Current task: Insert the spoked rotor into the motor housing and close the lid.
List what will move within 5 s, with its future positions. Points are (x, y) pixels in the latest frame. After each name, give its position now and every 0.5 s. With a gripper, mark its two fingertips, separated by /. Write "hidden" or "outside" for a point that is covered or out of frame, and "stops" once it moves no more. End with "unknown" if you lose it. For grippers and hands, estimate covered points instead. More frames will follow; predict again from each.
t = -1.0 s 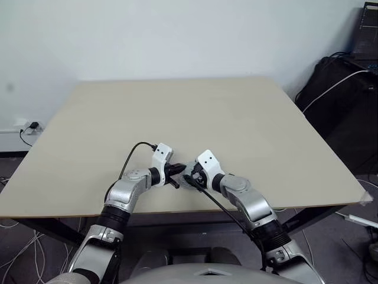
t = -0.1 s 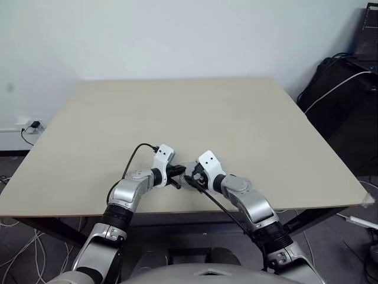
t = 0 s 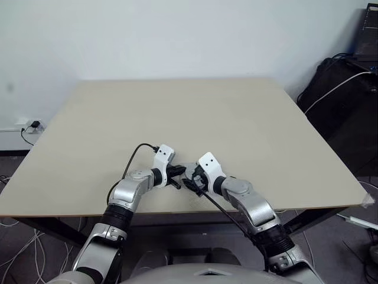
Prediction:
grey round lid: (194, 173) (194, 173) (194, 173) (194, 173) (193, 173) (192, 174) (190, 174) (188, 168) (184, 159) (178, 152) (172, 160)
grey round motor housing: (194, 177) (194, 177) (194, 177) (194, 177) (193, 177) (191, 178) (189, 178) (187, 173) (184, 163) (178, 156) (172, 164)
left gripper: (186, 169)/(184, 177) (187, 169)/(184, 177) (187, 169)/(184, 177) (187, 169)/(184, 177) (185, 169)/(182, 177) (183, 169)/(181, 177) (182, 168)/(179, 177) (175, 169)/(173, 177) (164, 169)/(163, 176) (157, 167)/(157, 175) (159, 166)/(159, 175)
right gripper: (182, 179)/(200, 166) (199, 183)/(221, 171) (198, 171)/(208, 176) (194, 172)/(201, 177) (194, 172)/(198, 178) (194, 174)/(199, 180) (195, 176)/(199, 183) (194, 171)/(198, 179) (192, 162)/(195, 170) (186, 155)/(190, 164) (180, 163)/(185, 171)

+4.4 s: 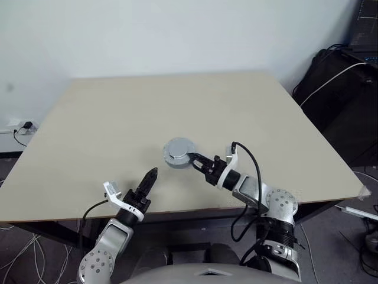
grey round lid: (180, 151) (173, 158) (166, 166) (164, 169) (151, 159) (126, 148) (118, 146) (116, 150) (117, 154) stops
grey round motor housing: (180, 155) (173, 162) (166, 170) (164, 173) (151, 163) (126, 151) (118, 149) (116, 153) (117, 157) stops
left gripper: (157, 167)/(157, 175) (159, 166)/(159, 175) (161, 165)/(161, 175) (163, 165)/(162, 174) (149, 156)/(149, 164) (125, 145)/(126, 151) (117, 141)/(118, 148) (119, 143)/(119, 152) (124, 167)/(127, 173) (114, 179)/(140, 177) (111, 170)/(139, 169)
right gripper: (187, 154)/(191, 162) (182, 161)/(186, 170) (176, 169)/(180, 177) (175, 172)/(180, 180) (180, 172)/(186, 179) (187, 165)/(203, 160) (191, 166)/(211, 157) (192, 168)/(211, 158) (193, 169)/(212, 160) (203, 168)/(224, 161) (222, 166)/(247, 164)

